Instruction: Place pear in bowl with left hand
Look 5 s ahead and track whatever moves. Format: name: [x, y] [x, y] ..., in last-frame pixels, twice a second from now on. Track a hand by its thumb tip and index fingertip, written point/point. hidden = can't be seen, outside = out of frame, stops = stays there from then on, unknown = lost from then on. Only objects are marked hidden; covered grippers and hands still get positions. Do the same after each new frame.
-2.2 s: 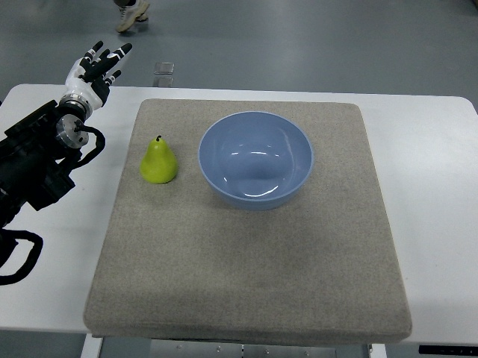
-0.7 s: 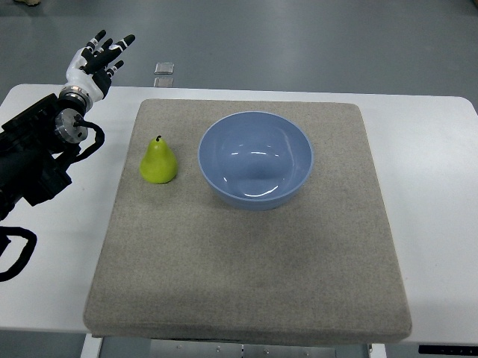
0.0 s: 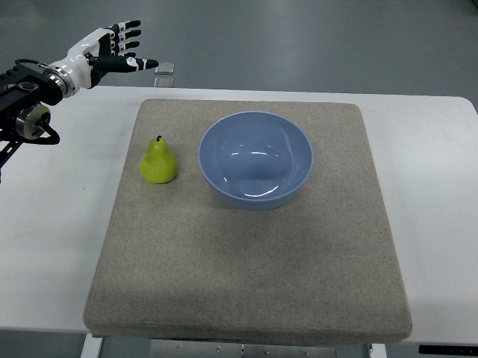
green pear: [159, 162] [159, 162] [159, 162] [159, 162] [159, 162] [160, 162] [161, 161] [162, 158] [163, 154] [164, 150] [167, 135]
black and white robot hand: [158, 64]/[140, 23] [157, 109]/[167, 55] [155, 130]/[175, 78] [154, 150]/[183, 102] [151, 169]/[188, 124] [150, 179]/[187, 135] [153, 183]/[191, 138] [156, 181]/[191, 140] [159, 177]/[188, 144] [162, 173]/[185, 148] [165, 159]/[188, 134]

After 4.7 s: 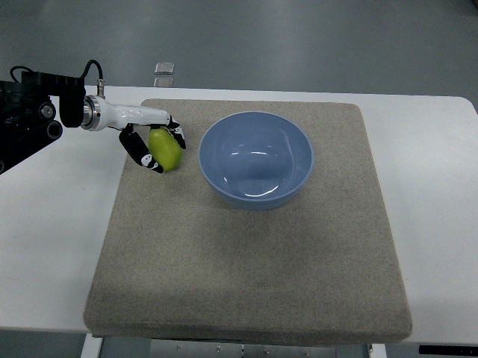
green pear: [164, 148] [169, 127] [185, 110] [212, 113] [226, 128] [236, 144] [240, 159] [249, 168] [258, 165] [253, 169] [253, 171]
black and white robot hand: [162, 172]/[184, 148] [168, 150]/[190, 125] [183, 136]/[208, 109] [208, 141]/[236, 112] [222, 156]/[251, 127] [232, 171]/[261, 144] [236, 175]/[271, 139] [236, 174]/[279, 123] [236, 153]/[277, 91] [225, 84]/[233, 31] [178, 23]/[151, 1]

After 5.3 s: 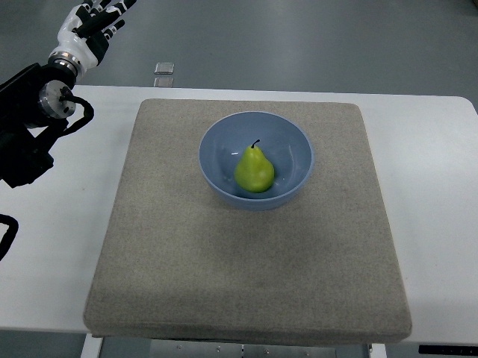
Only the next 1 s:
black and white robot hand: [135, 0]/[97, 0] [114, 1]/[92, 1] [111, 2]/[91, 2]

